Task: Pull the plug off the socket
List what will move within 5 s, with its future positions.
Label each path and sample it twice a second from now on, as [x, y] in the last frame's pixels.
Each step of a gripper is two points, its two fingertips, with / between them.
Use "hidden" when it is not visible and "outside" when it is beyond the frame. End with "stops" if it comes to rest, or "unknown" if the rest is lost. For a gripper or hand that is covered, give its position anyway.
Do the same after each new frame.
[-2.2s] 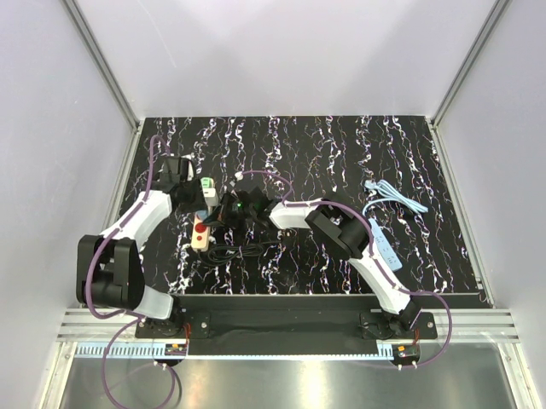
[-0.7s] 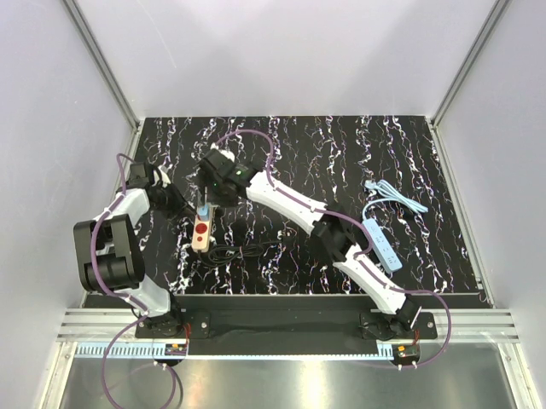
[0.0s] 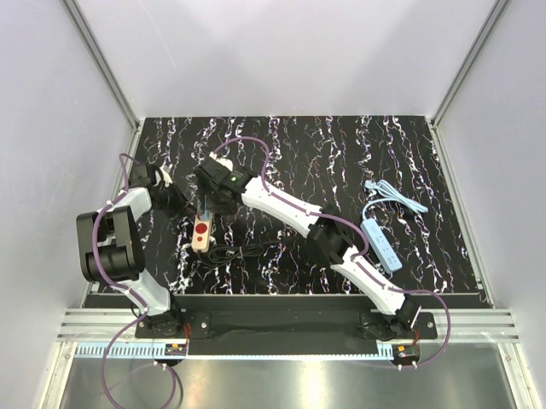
cream power strip with red sockets: [204, 216] [204, 216] [204, 216] [204, 216] [205, 216] [206, 216] [208, 217] [214, 221] stops
light blue plug: [203, 210] [203, 210] [203, 210] [203, 210] [204, 211] [207, 213] hidden hidden [218, 216] stops
bundled black power cord: [239, 252] [239, 252] [239, 252] [239, 252] [239, 252] [245, 252] [250, 253] [259, 252] stops
robot's left gripper: [197, 211]/[197, 211] [197, 211]/[197, 211] [198, 211]/[198, 211] [200, 209]/[200, 209] [201, 208]/[201, 208] [204, 209]/[204, 209] [204, 210]/[204, 210] [204, 219]/[204, 219] [202, 222]/[204, 220] [207, 219]/[208, 218] [208, 217]/[209, 216]
robot's right gripper: [202, 214]/[221, 214] [198, 210]/[213, 211] [198, 212]/[209, 212] [199, 211]/[209, 212] [200, 211]/[209, 211] [203, 211]/[212, 210] [203, 212]/[211, 211] [191, 209]/[194, 208] [195, 181]/[206, 179] [200, 211]/[219, 207] [210, 211]/[223, 209]

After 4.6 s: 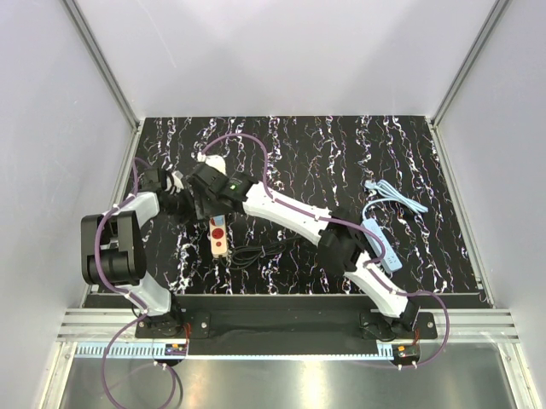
bundled black power cord: [261, 251] [261, 251] [261, 251] [261, 251] [261, 251] [261, 251] [261, 251] [267, 251] [272, 250] [274, 249] [276, 249]
robot's left gripper: [207, 218]/[208, 217] [208, 216]/[209, 215] [210, 215]/[211, 214] [212, 215]/[213, 215] [212, 217]/[213, 216] [213, 216]/[213, 216] [214, 213]/[214, 213] [214, 213]/[214, 213] [216, 213]/[216, 213] stops
robot's right gripper: [202, 213]/[220, 209] [209, 213]/[223, 211] [213, 218]/[223, 216] [214, 217]/[223, 216] [215, 217]/[223, 216] [215, 217]/[223, 216] [215, 216]/[223, 214] [216, 216]/[223, 214] [220, 215]/[228, 213] [219, 214]/[226, 212] [225, 215]/[233, 214]

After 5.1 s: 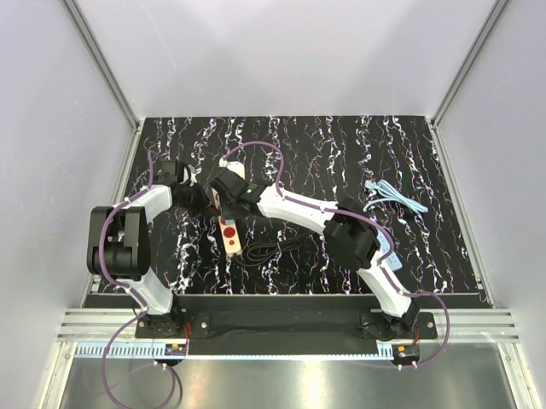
white cube adapter plug: hidden hidden [223, 206] [223, 206] [223, 206] [223, 206] [223, 206] [226, 206] [229, 206] [229, 202] [222, 193]
robot's left gripper: [219, 213]/[219, 213] [203, 213]/[207, 211] [200, 210]/[205, 207] [205, 211]/[209, 207] [206, 210]/[210, 206] [207, 210]/[212, 206] [209, 210]/[213, 206] [212, 207]/[216, 203] stops
robot's right gripper: [225, 215]/[232, 214] [212, 210]/[232, 206] [198, 184]/[225, 178] [211, 207]/[236, 201] [213, 210]/[233, 204] [214, 209]/[231, 204] [214, 208]/[231, 203] [218, 204]/[235, 202] stops

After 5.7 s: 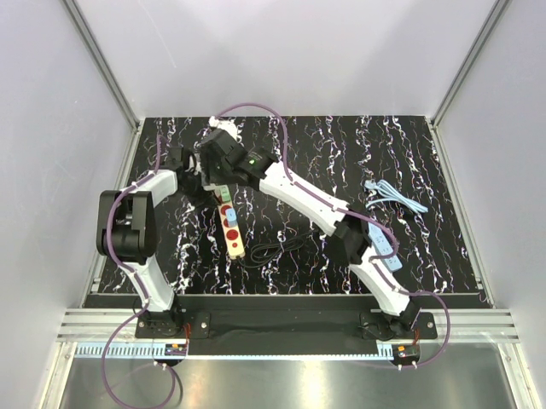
white cube adapter plug: [212, 180] [236, 170] [288, 164] [330, 165] [331, 170] stops
robot's left gripper: [217, 206]/[220, 204] [208, 206]/[214, 204] [202, 203]/[209, 200] [208, 198]/[214, 194] [209, 196]/[216, 192] [206, 196]/[213, 191] [209, 200]/[213, 196] [215, 204]/[217, 201] stops
robot's right gripper: [204, 179]/[222, 177] [208, 177]/[227, 174] [301, 146]/[312, 157] [329, 155]/[332, 170] [331, 163]/[333, 177] [332, 161]/[339, 179] [258, 151]/[280, 154] [225, 193]/[243, 190] [221, 195]/[240, 191] [219, 202]/[236, 198] [218, 195]/[232, 192]

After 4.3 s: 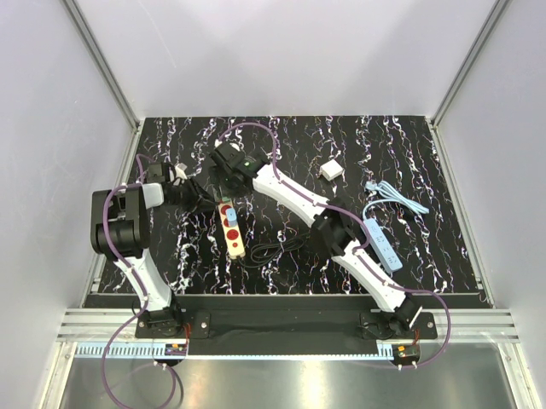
cream power strip with red sockets: [229, 223] [229, 223] [229, 223] [229, 223] [229, 223] [229, 222] [229, 222] [229, 222] [222, 191] [215, 162] [214, 190]
green plug: [224, 193] [224, 193] [224, 193] [224, 193] [225, 193] [227, 193] [227, 193] [227, 193] hidden hidden [221, 170]
light blue plug: [231, 217] [231, 217] [231, 217] [231, 217] [231, 217] [231, 217] [231, 217] [231, 217] [224, 195] [217, 175] [217, 199]
bundled black power cord: [281, 247] [281, 247] [281, 247] [281, 247] [280, 247] [280, 248] [280, 248] [280, 248] [269, 237] [258, 227] [261, 230]
robot's left gripper: [215, 206]/[218, 203] [216, 205]/[219, 203] [215, 205]/[219, 203] [215, 205]/[219, 203] [215, 204]/[219, 203] [216, 204]/[220, 202] [216, 204]/[220, 202] [217, 204]/[220, 202] [225, 204]/[228, 203] [216, 208]/[217, 207] [183, 207]/[195, 197]
robot's right gripper: [218, 200]/[237, 196] [219, 198]/[234, 195] [218, 194]/[230, 192] [221, 194]/[229, 192] [223, 193]/[230, 192] [223, 192]/[231, 191] [223, 192]/[231, 191] [224, 192]/[231, 191] [233, 191]/[240, 190] [216, 138]/[224, 138] [216, 167]/[224, 166]

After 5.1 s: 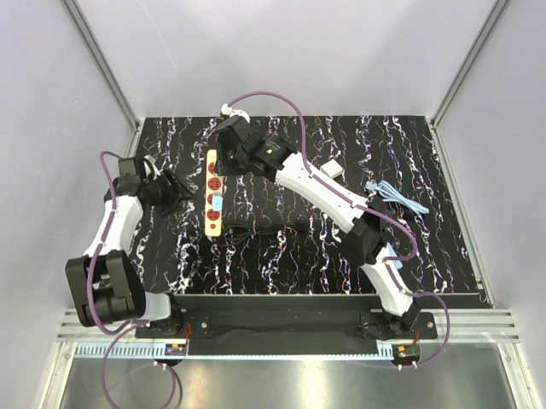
cream power strip with red sockets: [214, 193] [218, 200] [219, 202] [219, 203] [223, 207] [222, 205] [223, 207] [222, 213] [217, 213] [219, 210] [220, 218]
green plug: [221, 170] [228, 176] [229, 177] [229, 177] [232, 179] [232, 179] [235, 181] [245, 187] [278, 171] [319, 173] [333, 190]
light blue plug: [218, 203] [223, 207] [225, 208] [228, 208] [234, 209] [233, 208] [234, 209] [235, 215] [228, 214] [231, 212] [232, 221]
robot's left gripper: [183, 207]/[195, 196] [198, 201]/[210, 191] [212, 200]/[224, 194] [219, 198]/[225, 195] [222, 200]/[228, 198] [221, 199]/[228, 197] [222, 199]/[228, 198] [222, 206]/[229, 204] [214, 208]/[221, 205] [219, 204]/[225, 202] [220, 210]/[226, 209]
robot's right gripper: [218, 169]/[225, 168] [227, 176]/[233, 176] [231, 177]/[237, 177] [230, 177]/[235, 177] [232, 177]/[237, 178] [225, 177]/[237, 178] [227, 183]/[232, 184] [233, 190]/[239, 191] [268, 166]/[274, 167] [315, 176]/[320, 178] [328, 191]/[333, 193]

